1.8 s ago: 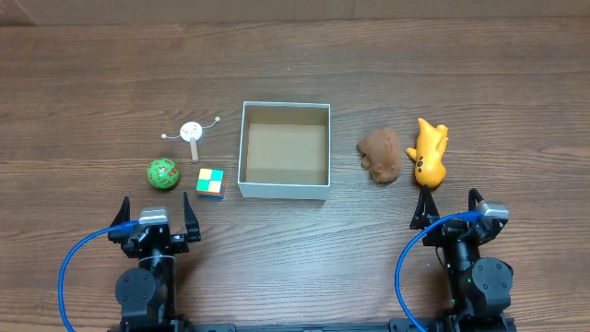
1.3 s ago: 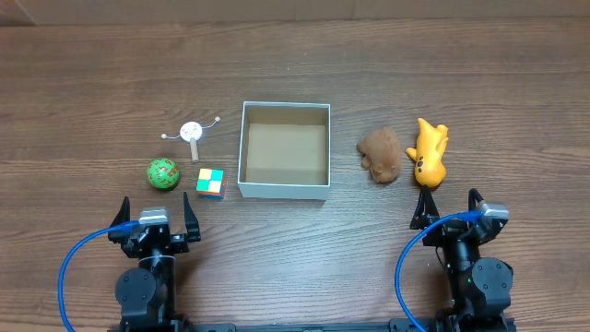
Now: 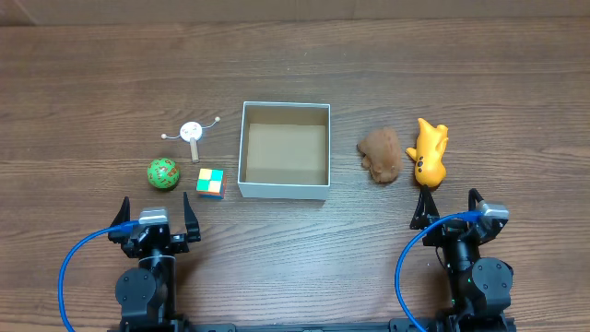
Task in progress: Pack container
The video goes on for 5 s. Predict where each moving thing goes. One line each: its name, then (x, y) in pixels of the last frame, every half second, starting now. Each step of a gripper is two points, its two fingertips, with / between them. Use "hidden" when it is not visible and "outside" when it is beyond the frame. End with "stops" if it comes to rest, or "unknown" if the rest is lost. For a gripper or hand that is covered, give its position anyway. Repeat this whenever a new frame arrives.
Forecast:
right gripper: (425, 185)/(474, 189) (425, 185)/(474, 189) (425, 185)/(474, 189) (425, 185)/(474, 189) (425, 185)/(474, 189) (425, 185)/(474, 189) (426, 185)/(474, 188) (430, 184)/(479, 189) (431, 166)/(480, 174) (415, 132)/(467, 139) (382, 127)/(434, 127)

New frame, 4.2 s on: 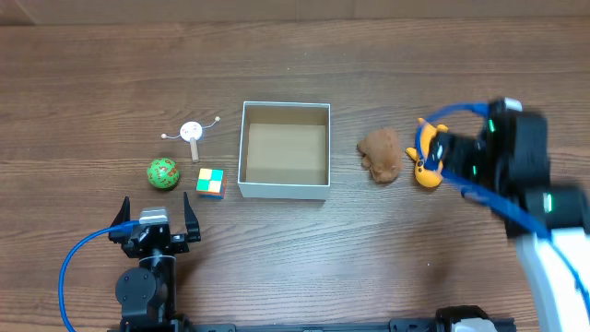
brown plush animal: (381, 155) (381, 155) (381, 155) (381, 155) (381, 156) (367, 129) (344, 123) (324, 145) (309, 160) (303, 150) (304, 154)
right gripper: (429, 155)/(479, 164) (406, 116)/(459, 122) (367, 135)/(417, 131) (364, 145)/(411, 141) (368, 152)/(402, 148) (358, 127)/(383, 124) (335, 122)/(360, 120) (312, 145)/(337, 140) (296, 161)/(320, 156) (292, 153)/(315, 148) (293, 158)/(316, 152)

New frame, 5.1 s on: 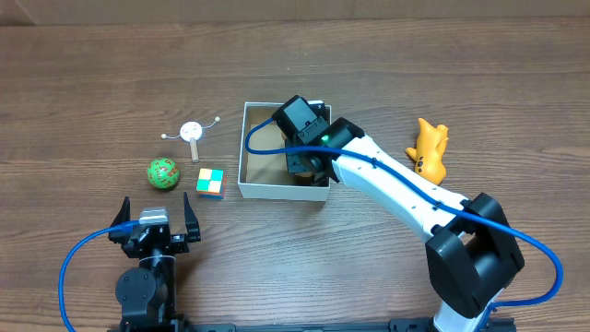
right gripper: (293, 160)/(316, 154) (295, 160)/(318, 155) (290, 154)/(324, 148) (302, 135)/(344, 132) (375, 109)/(421, 117) (419, 96)/(467, 109) (416, 99)/(465, 113) (414, 103)/(463, 116) (408, 121)/(456, 132) (401, 139)/(450, 148) (400, 150)/(448, 159)

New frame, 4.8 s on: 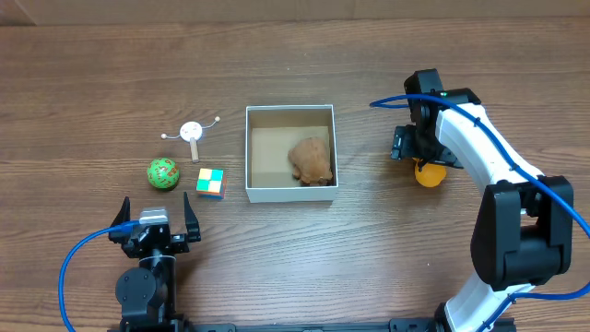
yellow toy animal: (429, 154) (433, 156) (438, 157) (438, 159) (436, 126) (334, 114) (299, 124) (289, 137) (278, 151) (275, 162) (274, 162)
right gripper: (397, 149)/(446, 159) (404, 150)/(451, 160) (410, 151)/(456, 162) (416, 154)/(455, 164) (421, 122)/(454, 129) (322, 118)/(350, 112) (289, 129)/(315, 120) (278, 143)/(303, 133) (268, 156)/(291, 147) (265, 157)/(301, 145) (356, 116)/(399, 121)

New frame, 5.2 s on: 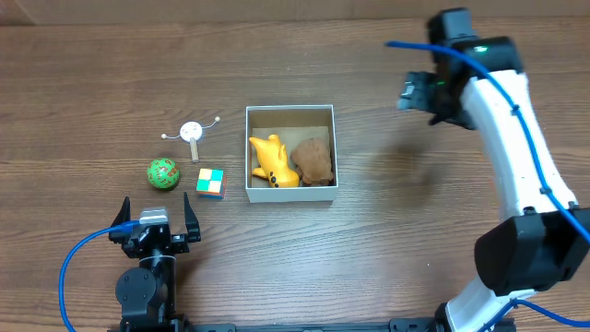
left gripper: (126, 196)/(185, 193) (126, 196)/(185, 193) (133, 193)/(193, 195) (140, 190)/(200, 198) (148, 181)/(209, 190) (159, 163)/(219, 167) (168, 148)/(227, 148) (173, 159)/(230, 165) stops
right gripper: (404, 99)/(452, 113) (424, 101)/(472, 120) stops

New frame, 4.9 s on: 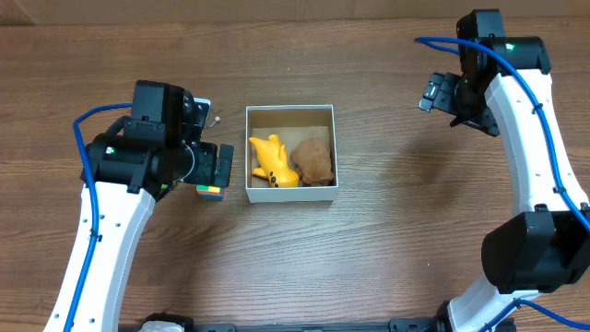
left gripper: (172, 160)/(229, 166) (172, 158)/(230, 164) (171, 157)/(229, 162) (176, 158)/(231, 164) (181, 160)/(234, 165) (185, 164)/(236, 170) (187, 171)/(236, 176) (188, 175)/(236, 179) (188, 175)/(236, 180) (189, 175)/(235, 181) (192, 177)/(231, 181)

